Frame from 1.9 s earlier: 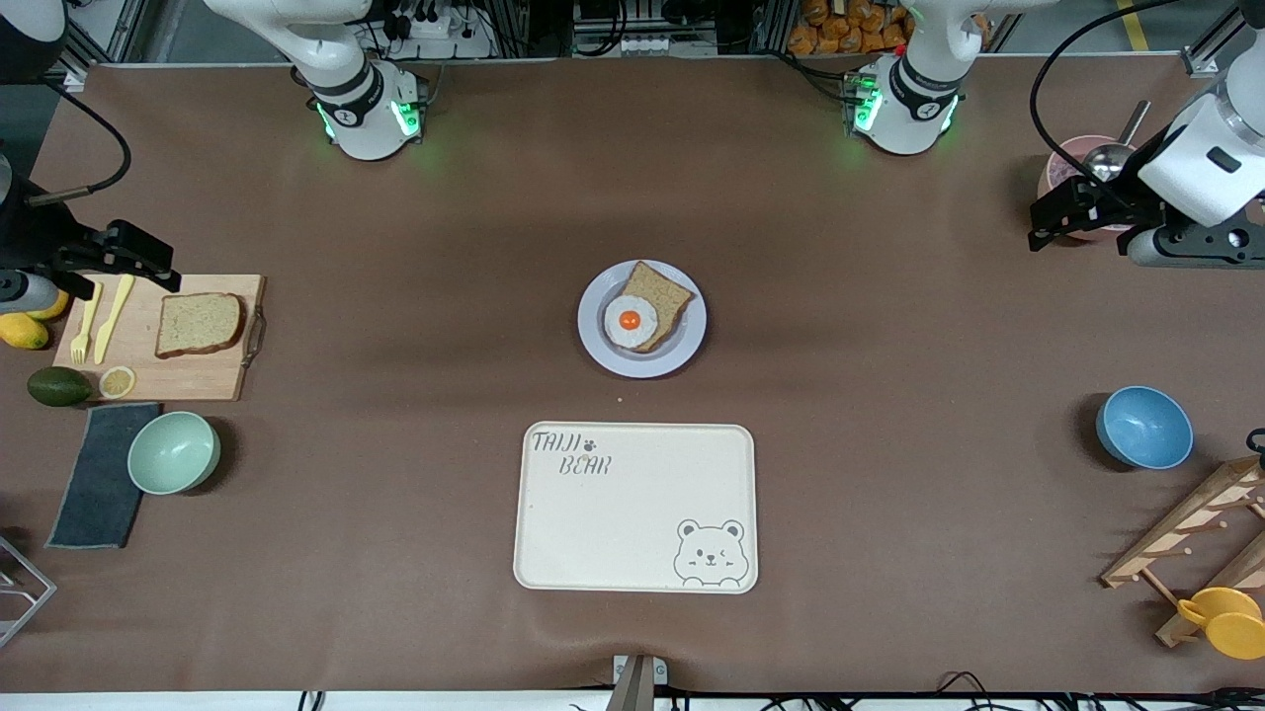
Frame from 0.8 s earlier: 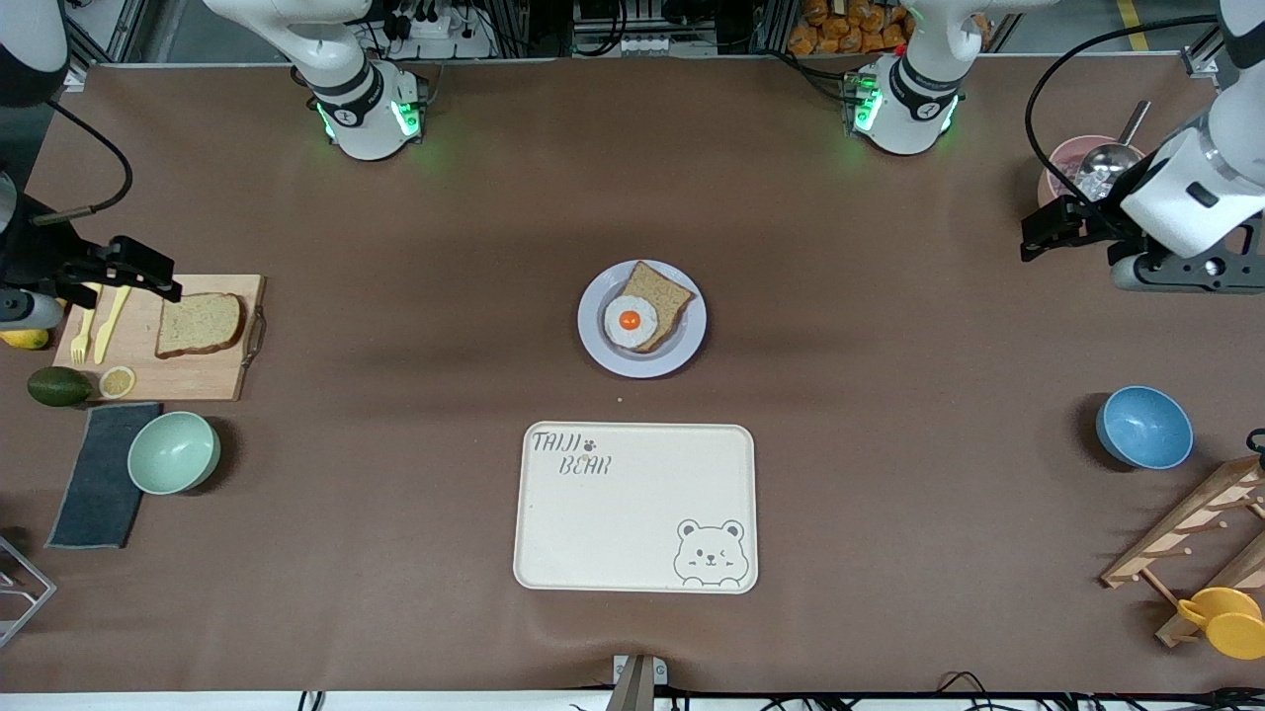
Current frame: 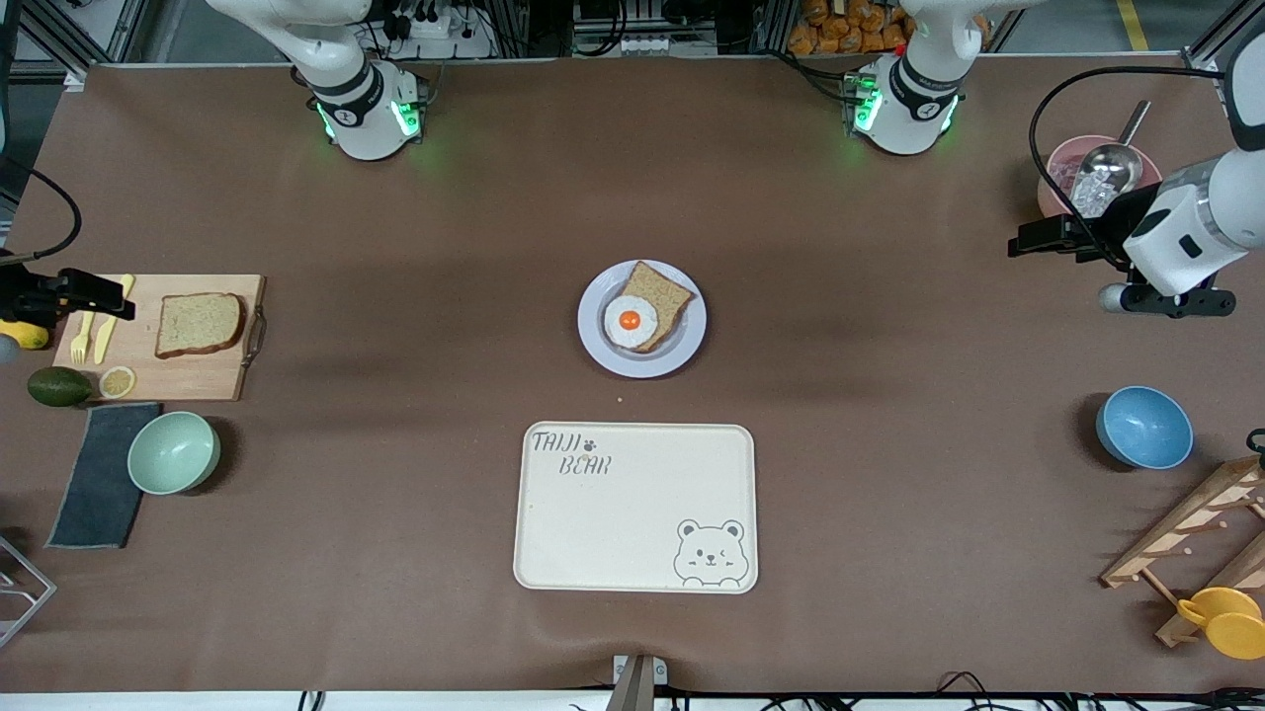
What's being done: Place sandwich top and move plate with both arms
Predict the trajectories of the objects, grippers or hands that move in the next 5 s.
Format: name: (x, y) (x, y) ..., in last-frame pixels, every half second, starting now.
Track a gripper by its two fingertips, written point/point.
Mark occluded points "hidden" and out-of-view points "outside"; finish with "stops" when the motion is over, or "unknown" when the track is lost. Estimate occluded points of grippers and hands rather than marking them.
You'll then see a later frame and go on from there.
large bread slice: (200, 324) (200, 324) (200, 324) (200, 324) (200, 324) (200, 324) (200, 324) (200, 324) (211, 323) (267, 352) (360, 388)
robot's left gripper: (1011, 250)/(1073, 255) (972, 265)/(1019, 272) (955, 250)/(990, 266) (940, 233)/(967, 257) (869, 264)/(903, 281) (866, 270)/(900, 287) (865, 276)/(899, 292) (857, 275)/(892, 292) (856, 279)/(889, 294) (841, 286)/(870, 298) (802, 300)/(836, 307)
robot's right gripper: (58, 321)/(131, 312) (57, 344)/(116, 332) (84, 343)/(127, 331) (118, 343)/(149, 334) (134, 349)/(161, 340) (146, 350)/(168, 341) (153, 351)/(167, 344) (163, 347)/(165, 346) (165, 342)/(167, 340) (211, 372)/(212, 371) (314, 406)/(316, 406)

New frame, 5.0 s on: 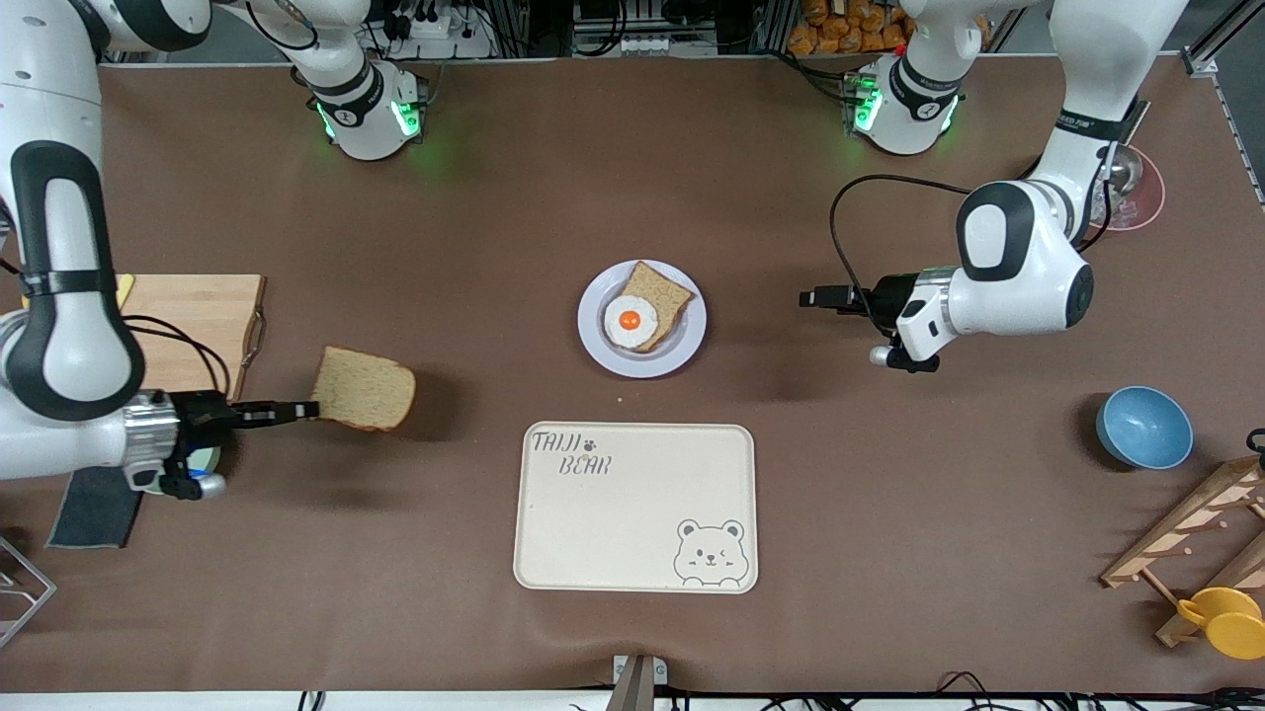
large bread slice: (364, 389) (475, 382) (539, 355) (602, 328) (636, 313) (639, 312) (642, 310) (642, 310) (642, 310) (642, 310) (642, 321)
robot's left gripper: (801, 301)/(835, 308) (794, 320)/(826, 321) (787, 320)/(818, 319) (767, 320)/(797, 317) (741, 327)/(769, 324) (711, 335)/(737, 331) (697, 332)/(721, 328) (693, 329)/(716, 328) (684, 325)/(708, 324) (683, 331)/(697, 331) (683, 333)/(688, 333)
robot's right gripper: (318, 407)/(320, 407) (432, 402)/(434, 402) (542, 372)/(544, 371) (583, 342)/(585, 341) (598, 325)/(600, 324) (591, 327)/(611, 326) (535, 355)/(577, 356) (410, 373)/(459, 376) (268, 347)/(325, 353) (125, 303)/(190, 305) (32, 298)/(104, 298)

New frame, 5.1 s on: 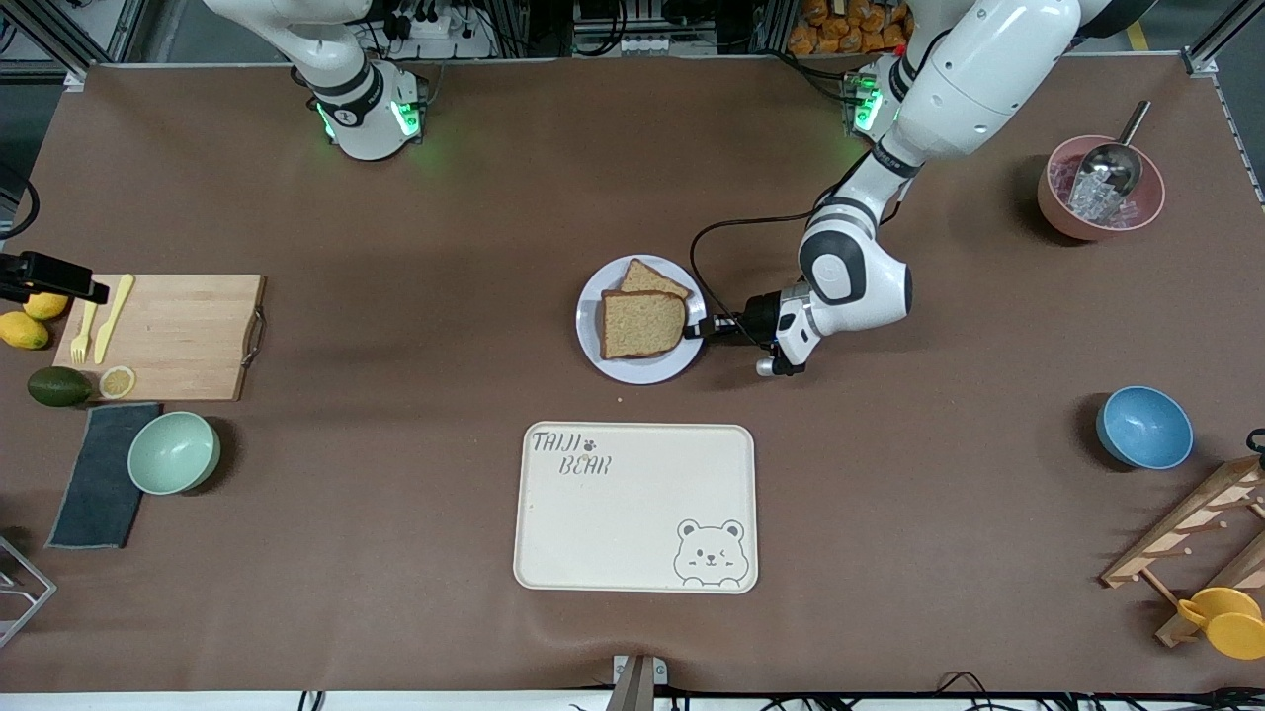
large bread slice: (642, 324) (638, 339) (636, 358) (637, 375) (640, 398) (646, 448) (639, 491) (630, 509) (627, 527) stops
round white plate: (640, 320) (648, 328) (650, 334) (646, 347) (645, 367) (649, 413) (643, 457) (635, 477) (637, 494) stops
egg-topped bread slice: (648, 304) (652, 314) (654, 318) (649, 331) (647, 349) (649, 396) (643, 440) (635, 459) (637, 476) stops
fried egg: hidden hidden (638, 340) (635, 354) (635, 374) (639, 423) (633, 467) (625, 486) (627, 504) stops
robot's left gripper: (684, 334)/(688, 334) (691, 341)/(694, 341) (695, 343)/(698, 343) (695, 343)/(696, 343) (697, 361)/(698, 360) (707, 404)/(708, 404) (699, 458)/(699, 457) (687, 473)/(688, 473) (688, 487)/(692, 486) (709, 497)/(722, 495) (737, 509)/(758, 505)
robot's right gripper: (31, 295)/(103, 295) (55, 285)/(125, 289) (26, 287)/(101, 291) (5, 286)/(84, 290) stops

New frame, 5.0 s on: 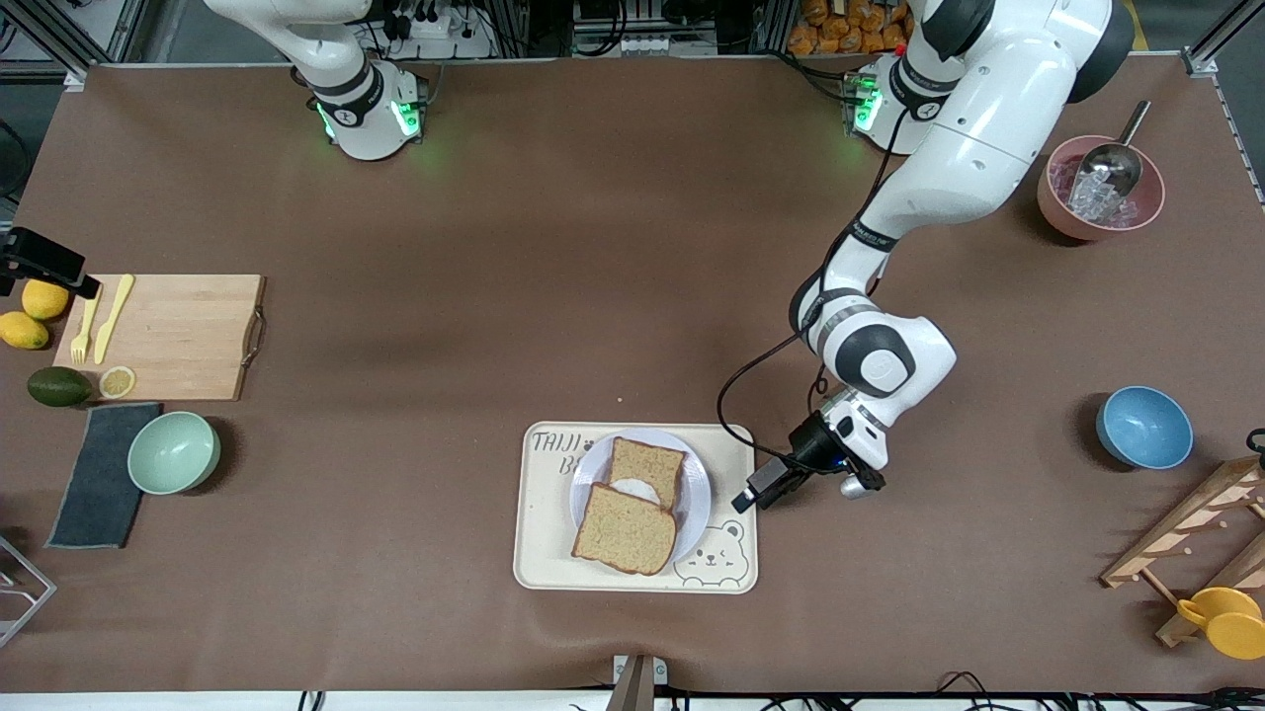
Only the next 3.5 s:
robot's left gripper: (738, 510)/(759, 506) (777, 506)/(804, 504) (854, 510)/(889, 512) (900, 478)/(947, 490) (920, 416)/(970, 429) (978, 339)/(1037, 346) (991, 303)/(1060, 303) (1038, 258)/(1118, 257)

